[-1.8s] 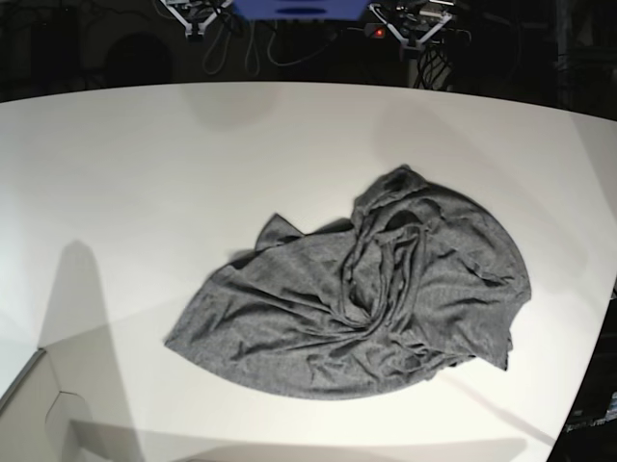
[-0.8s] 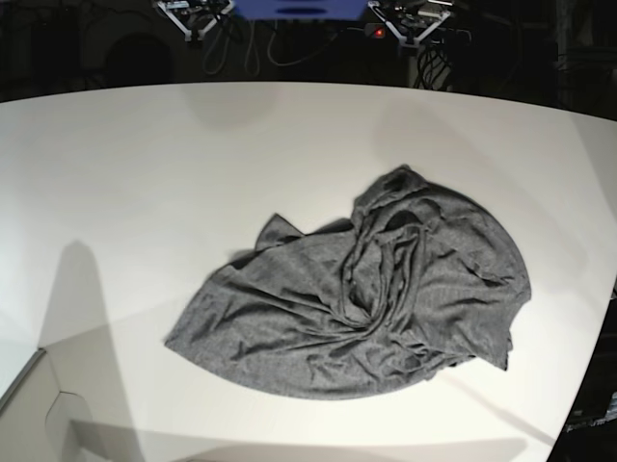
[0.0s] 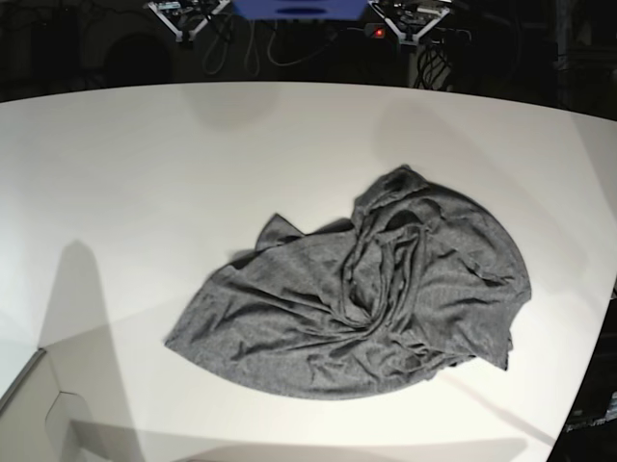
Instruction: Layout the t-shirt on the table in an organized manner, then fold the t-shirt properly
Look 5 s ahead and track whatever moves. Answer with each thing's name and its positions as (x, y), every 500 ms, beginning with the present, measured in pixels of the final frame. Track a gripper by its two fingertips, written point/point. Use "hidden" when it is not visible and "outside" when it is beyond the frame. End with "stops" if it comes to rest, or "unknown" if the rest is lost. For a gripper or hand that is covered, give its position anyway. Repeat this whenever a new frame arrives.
grey long-sleeved t-shirt: (370, 296) (370, 296) (370, 296) (370, 296) (370, 296) (370, 296) (370, 296) (371, 297) (371, 297) (382, 289) (393, 280)
robot's left gripper: (397, 11)/(397, 11) (399, 14)/(399, 14) (417, 16)/(416, 16) (420, 30)/(420, 30) (443, 94)/(442, 93) (582, 189)/(551, 201) (566, 231)/(544, 251) (527, 264)/(503, 281) (523, 262)/(523, 262) (570, 198)/(570, 198) (598, 174)/(598, 175)
robot's right gripper: (198, 8)/(197, 8) (200, 13)/(199, 13) (178, 7)/(177, 7) (112, 45)/(111, 45) (104, 121)/(102, 121) (115, 144)/(86, 141) (116, 141)/(87, 138) (116, 140)/(86, 137) (98, 139)/(69, 135) (99, 154)/(70, 150) (215, 195)/(184, 200)

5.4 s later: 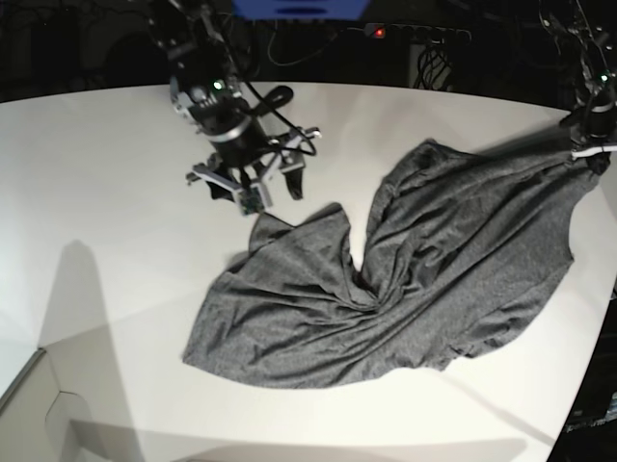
grey long-sleeved t-shirt: (401, 273) (401, 273) (401, 273) (391, 266) (382, 259) (372, 252) (374, 253) (374, 253) (373, 253) (372, 251) (370, 247)
robot's left gripper: (598, 173)/(598, 174) (596, 168)/(595, 168) (596, 169)/(596, 170) (598, 175)/(598, 176) (598, 178)/(597, 179) (597, 182)/(596, 182) (591, 185)/(591, 186) (591, 188)/(591, 189) stops
robot's right gripper: (299, 195)/(264, 206) (355, 212)/(324, 227) (341, 216)/(326, 224) (252, 229)/(251, 230) (110, 240)/(108, 240) (121, 297)/(120, 296) (175, 336)/(173, 336) (165, 320)/(147, 320) (179, 253)/(175, 253) (167, 196)/(166, 196) (130, 158)/(129, 158)

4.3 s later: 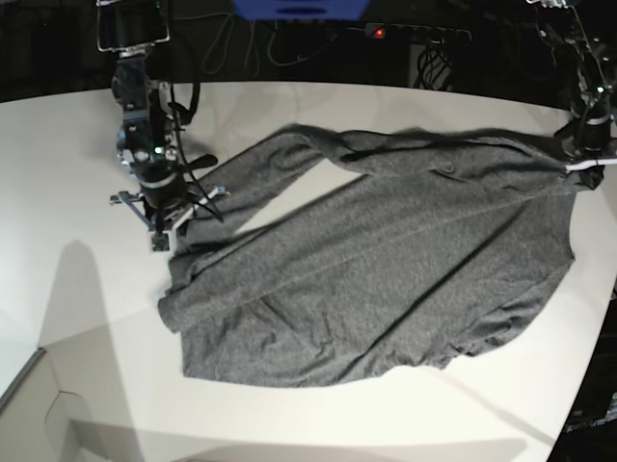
grey long-sleeved t-shirt: (373, 253) (371, 248) (368, 245) (368, 245) (368, 245) (368, 245) (367, 245) (356, 242) (348, 238) (344, 233) (343, 231)
robot's left gripper: (591, 188)/(591, 188) (591, 188)/(591, 189) (592, 191)/(591, 192) (591, 190)/(591, 190) (586, 186)/(585, 186) (585, 185)/(585, 186) (585, 185)/(585, 185) (585, 186)/(585, 187) (589, 186)/(589, 186) (588, 180)/(587, 180) (581, 173)/(581, 173)
robot's right gripper: (183, 223)/(182, 223) (141, 152)/(140, 152) (124, 224)/(122, 224) (159, 288)/(132, 284) (185, 302)/(160, 303) (185, 310)/(160, 312) (169, 310)/(166, 310) (134, 304)/(131, 304) (106, 202)/(103, 203) (114, 162)/(112, 162) (114, 167)/(96, 169)

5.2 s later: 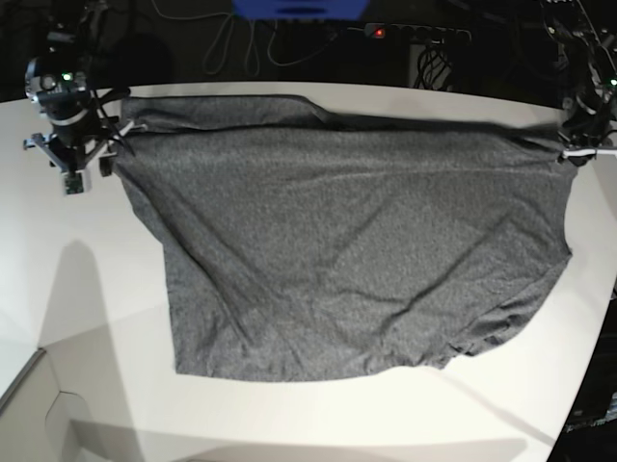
grey long-sleeved t-shirt: (342, 230) (343, 230) (343, 228) (343, 222) (343, 218) stops
robot's left gripper: (577, 162)/(575, 165) (609, 175)/(595, 193) (546, 259)/(530, 274) (552, 227)/(538, 243) (570, 273)/(552, 287) (528, 345)/(509, 359) (487, 339)/(463, 344) (473, 312)/(472, 312) (481, 298)/(479, 298) stops
robot's right gripper: (106, 171)/(87, 172) (104, 199)/(85, 200) (172, 261)/(154, 263) (170, 201)/(153, 204) (118, 198)/(99, 199) (108, 181)/(90, 182) (108, 184)/(89, 184) (97, 214)/(78, 215) (159, 323)/(137, 325) (164, 322)/(145, 318) (193, 321)/(174, 319)

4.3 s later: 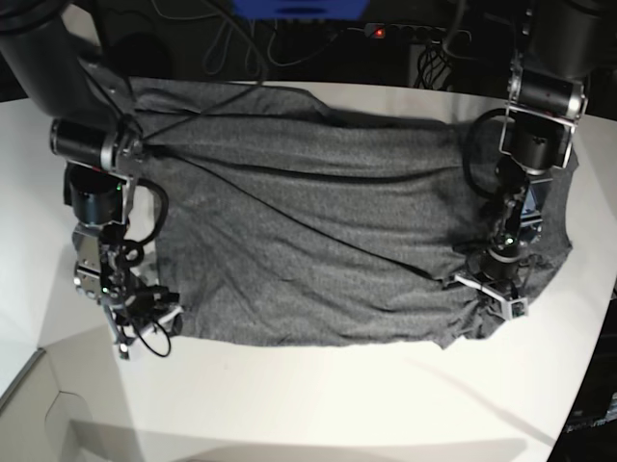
grey long-sleeved t-shirt: (348, 217) (348, 217) (348, 217) (348, 215) (354, 203) (355, 202) (355, 201) (355, 201) (355, 203) (355, 207) (355, 210)
robot's left gripper: (481, 298)/(479, 299) (480, 298)/(479, 299) (481, 298)/(479, 298) (482, 315)/(480, 316) (519, 297)/(518, 297) (521, 282)/(519, 282) (519, 270)/(518, 271) (517, 268)/(515, 269) (520, 288)/(519, 289) (528, 298)/(501, 313) (527, 252)/(497, 269)
robot's right gripper: (177, 330)/(158, 327) (185, 321)/(166, 318) (184, 318)/(182, 318) (173, 319)/(171, 320) (215, 183)/(214, 184) (209, 147)/(197, 155) (183, 207)/(165, 216) (281, 263)/(279, 264) (275, 302)/(274, 302) (184, 366)/(183, 366) (184, 329)/(182, 329)

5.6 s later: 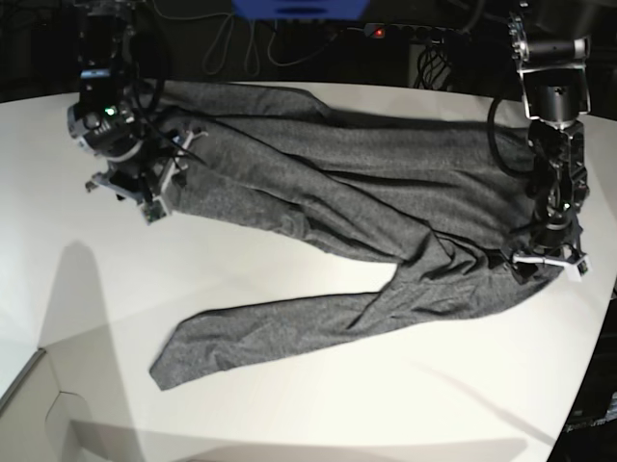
grey long-sleeved t-shirt: (355, 210) (355, 210) (355, 210) (355, 210) (340, 215) (328, 220) (324, 220) (320, 220) (319, 220) (319, 220) (323, 225)
robot's left gripper: (545, 258)/(518, 278) (543, 258)/(516, 279) (543, 258)/(516, 278) (543, 258)/(517, 278) (544, 259)/(517, 279) (547, 295)/(518, 314) (547, 291)/(520, 312) (530, 289)/(500, 307) (538, 337)/(506, 353) (506, 300)/(499, 302) (525, 284)/(523, 285)
robot's right gripper: (183, 183)/(161, 193) (214, 138)/(190, 151) (215, 154)/(214, 154) (215, 157)/(213, 158) (156, 255)/(155, 255) (143, 358)/(142, 359) (142, 334)/(140, 335) (106, 326)/(105, 326) (103, 315)/(74, 318) (199, 190)/(198, 191) (192, 210)/(191, 210)

